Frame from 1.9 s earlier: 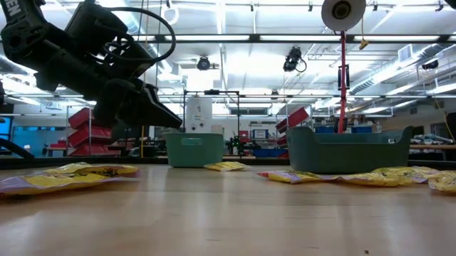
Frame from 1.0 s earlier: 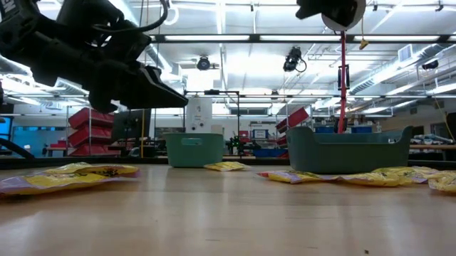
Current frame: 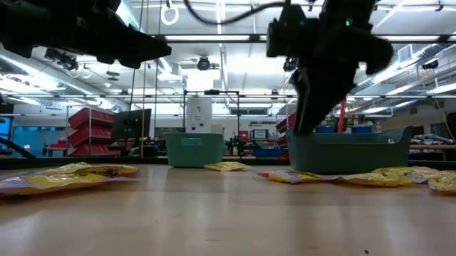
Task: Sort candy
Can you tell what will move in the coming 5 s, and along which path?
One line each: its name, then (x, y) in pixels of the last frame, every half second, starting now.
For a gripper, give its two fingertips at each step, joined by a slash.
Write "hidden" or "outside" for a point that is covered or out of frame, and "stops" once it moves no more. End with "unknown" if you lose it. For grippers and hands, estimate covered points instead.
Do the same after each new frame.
yellow candy packet: (292, 176) (292, 176) (284, 177) (276, 178) (273, 176) (273, 161) (360, 61) hidden hidden hidden hidden
robot's left gripper: (170, 51)/(166, 48) (168, 59)/(163, 55) (166, 62)/(161, 57) (164, 69)/(159, 65) (162, 71)/(157, 66) (162, 70)/(157, 66) (162, 69)/(157, 64) (165, 59)/(160, 54) (165, 60)/(160, 54) (165, 61)/(160, 56) (162, 70)/(157, 65)
robot's right gripper: (303, 133)/(299, 133) (306, 179)/(291, 167) (269, 163)/(264, 157) (288, 173)/(278, 165) (285, 193)/(278, 184) (278, 176)/(278, 176) (332, 75)/(332, 75) outside outside outside outside

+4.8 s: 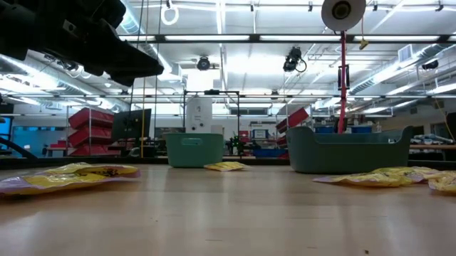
yellow candy packet: (366, 179) (366, 179) (366, 179) (366, 179) (366, 179) (366, 179) (368, 179) (366, 176) (364, 173) (359, 163) (354, 135)
robot's left gripper: (162, 70)/(157, 66) (163, 67)/(158, 62) (171, 44)/(168, 40) (169, 61)/(169, 63) (167, 68)/(167, 71) stops
robot's right gripper: outside outside outside/(453, 92) (404, 136)/(395, 135) (386, 161)/(363, 158) (384, 168)/(360, 165) (394, 183)/(367, 176) (383, 178)/(370, 175) (377, 174)/(372, 173) (373, 167)/(372, 167) (366, 135)/(366, 135)

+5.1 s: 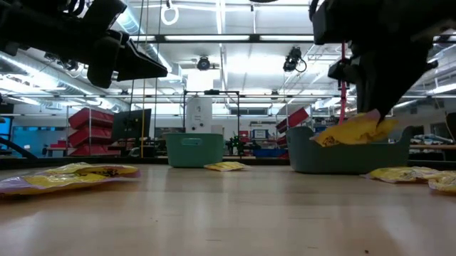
yellow candy packet: (354, 130) (412, 39) hidden hidden hidden hidden hidden hidden hidden hidden hidden
robot's left gripper: (166, 71)/(167, 73) (166, 71)/(167, 73) (166, 71)/(167, 72) (166, 71)/(167, 72) (167, 73)/(167, 74) (165, 78)/(166, 79) (165, 78)/(166, 79) (165, 78)/(166, 79) (165, 78)/(166, 79) (169, 69)/(168, 68) (168, 5)/outside
robot's right gripper: (368, 129)/(367, 129) (430, 39)/(430, 39) outside outside outside outside outside outside outside outside (290, 34)/(290, 34)

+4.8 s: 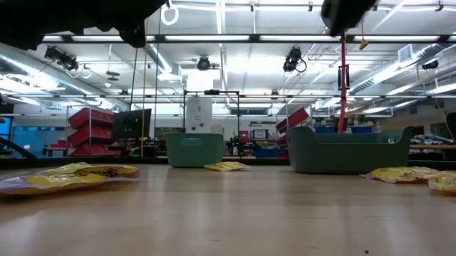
robot's left gripper: outside (169, 41)/(164, 32) (168, 48)/(163, 38) (142, 100)/(138, 90) (116, 128)/(108, 121) (130, 134)/(126, 130) (110, 153)/(105, 152) (143, 124)/(139, 124) (148, 119)/(145, 119) stops
robot's right gripper: (340, 31)/(340, 31) (263, 54)/(263, 54) (238, 71)/(238, 71) (241, 88)/(241, 88) (234, 93)/(234, 93) (209, 100)/(210, 100) (219, 137)/(222, 134) (217, 150)/(223, 145) (219, 168)/(225, 162) (221, 171)/(226, 167) (222, 175)/(223, 175)

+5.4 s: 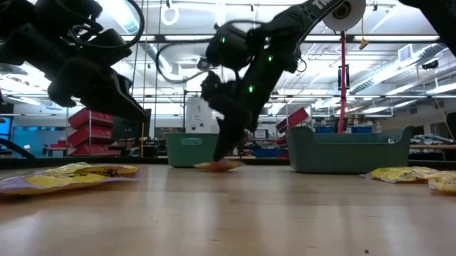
yellow candy packet: (218, 166) (209, 169) (209, 169) (209, 169) (209, 169) (209, 168) (204, 166) (185, 159) (178, 153) (170, 150) (170, 150)
robot's left gripper: (148, 119)/(145, 119) (151, 114)/(146, 117) (152, 112)/(148, 114) (152, 112)/(148, 114) (153, 112)/(149, 113) (153, 110)/(149, 111) (153, 108)/(147, 108) (158, 138)/(152, 142) (161, 143)/(156, 148) (161, 142)/(159, 144) (159, 144)/(159, 144)
robot's right gripper: (216, 161)/(216, 161) (194, 141)/(194, 141) (209, 150)/(209, 148) (203, 155)/(207, 148) (199, 174)/(204, 167) (204, 177)/(208, 174) (196, 169)/(196, 169) (177, 148)/(177, 148) (169, 138)/(169, 138) (164, 130)/(164, 131) (171, 119)/(175, 122)

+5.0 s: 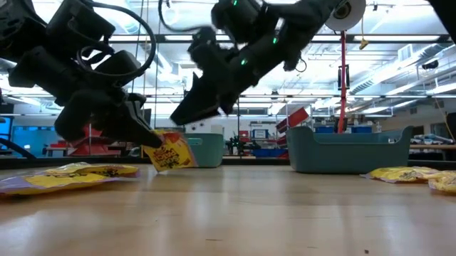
yellow candy packet: (170, 150) (192, 107) (202, 68) (203, 68) (218, 69) (304, 43) (452, 11) hidden hidden hidden hidden
robot's left gripper: (159, 144)/(159, 144) (181, 102)/(181, 102) (188, 65)/(188, 65) (188, 62)/(187, 62) (188, 74)/(185, 70) (184, 91)/(180, 89) stops
robot's right gripper: (171, 119)/(175, 122) (209, 76)/(211, 76) (209, 59)/(212, 60) (208, 57)/(208, 58) (220, 62)/(220, 62) (308, 28)/(308, 28) outside outside outside outside outside

